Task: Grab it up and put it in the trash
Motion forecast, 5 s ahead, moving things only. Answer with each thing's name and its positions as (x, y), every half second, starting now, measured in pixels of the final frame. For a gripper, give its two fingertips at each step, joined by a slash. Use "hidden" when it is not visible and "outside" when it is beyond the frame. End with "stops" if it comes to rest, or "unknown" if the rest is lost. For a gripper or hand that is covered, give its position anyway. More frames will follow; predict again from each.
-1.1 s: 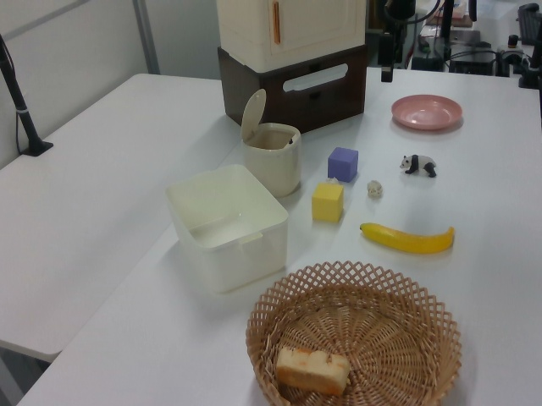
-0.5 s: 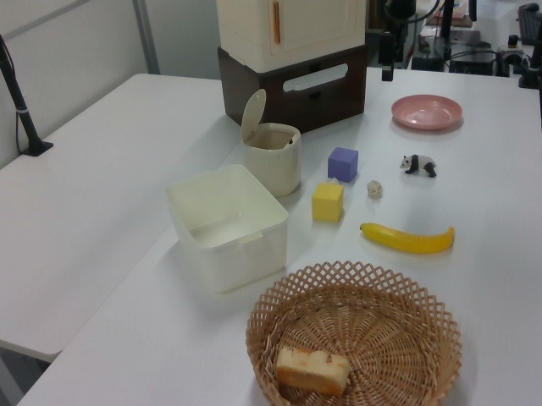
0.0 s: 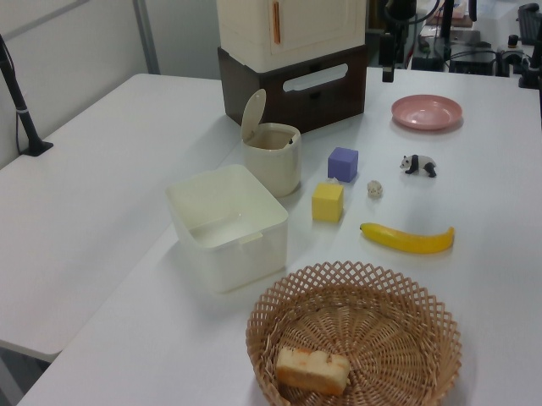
crumpled paper ball: (374, 189) (374, 189) (374, 189) (374, 189) (374, 189) (373, 192) (366, 184) (340, 153) (305, 124) (279, 113) hidden
gripper: (398, 64)/(388, 82) (388, 94)/(379, 113) (380, 135)/(373, 155) (374, 163)/(367, 184) (376, 179)/(371, 200) (374, 191)/(372, 197) (369, 184)/(368, 190) (343, 151)/(341, 155) (308, 126)/(306, 130) (281, 113)/(278, 117) (285, 110)/(277, 122)

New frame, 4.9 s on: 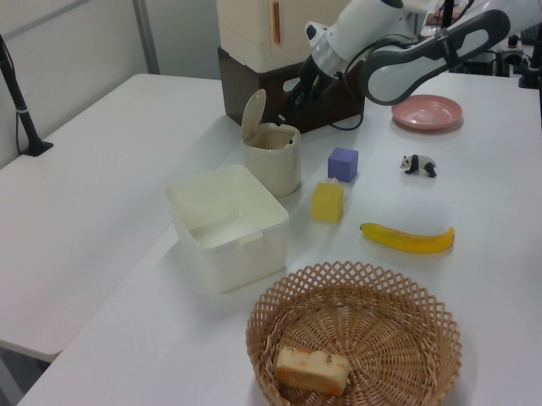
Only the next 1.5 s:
gripper: (284, 111)/(277, 122) (285, 108)/(276, 120) (309, 103)/(300, 117) (353, 92)/(343, 111)

